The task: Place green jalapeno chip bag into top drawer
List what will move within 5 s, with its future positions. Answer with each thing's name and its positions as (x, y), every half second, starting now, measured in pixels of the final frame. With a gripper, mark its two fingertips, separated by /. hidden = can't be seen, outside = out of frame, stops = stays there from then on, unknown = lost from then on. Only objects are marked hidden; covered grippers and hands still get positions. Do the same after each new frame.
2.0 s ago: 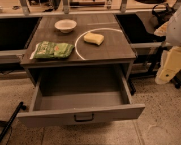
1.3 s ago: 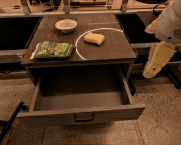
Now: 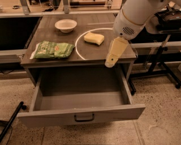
robot gripper with yellow fingers: (109, 66)/(114, 30) (99, 64)/(105, 30) (89, 63)/(95, 31) (82, 62)/(89, 32) (81, 61)/(87, 31) (74, 59)/(79, 31) (67, 58)/(71, 31) (63, 58)/(67, 33) (61, 59)/(64, 33) (59, 60)/(62, 35) (53, 62)/(56, 37)

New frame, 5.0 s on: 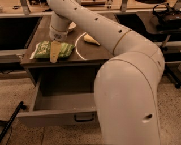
green jalapeno chip bag: (52, 50) (52, 50) (51, 50) (51, 48) (57, 49) (62, 50) (62, 54) (68, 64) (73, 75) (79, 78) (82, 80)
robot gripper with yellow fingers: (53, 62)/(56, 37) (52, 61)/(54, 41) (52, 58)/(53, 49) (52, 53)/(53, 50) (57, 52)/(58, 49) (62, 53)/(62, 51) (62, 57)/(62, 54) (67, 67)/(68, 65) (72, 78)/(73, 75) (77, 80)/(77, 78) (80, 82)/(81, 80)

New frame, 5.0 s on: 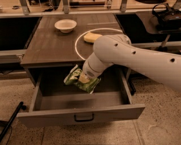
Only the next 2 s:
green jalapeno chip bag: (82, 80) (84, 82) (85, 84) (85, 86) (86, 88)
robot gripper with yellow fingers: (80, 82)/(81, 80) (82, 84)/(82, 82) (83, 86)/(83, 83) (83, 88)/(84, 85) (84, 89)/(84, 87)

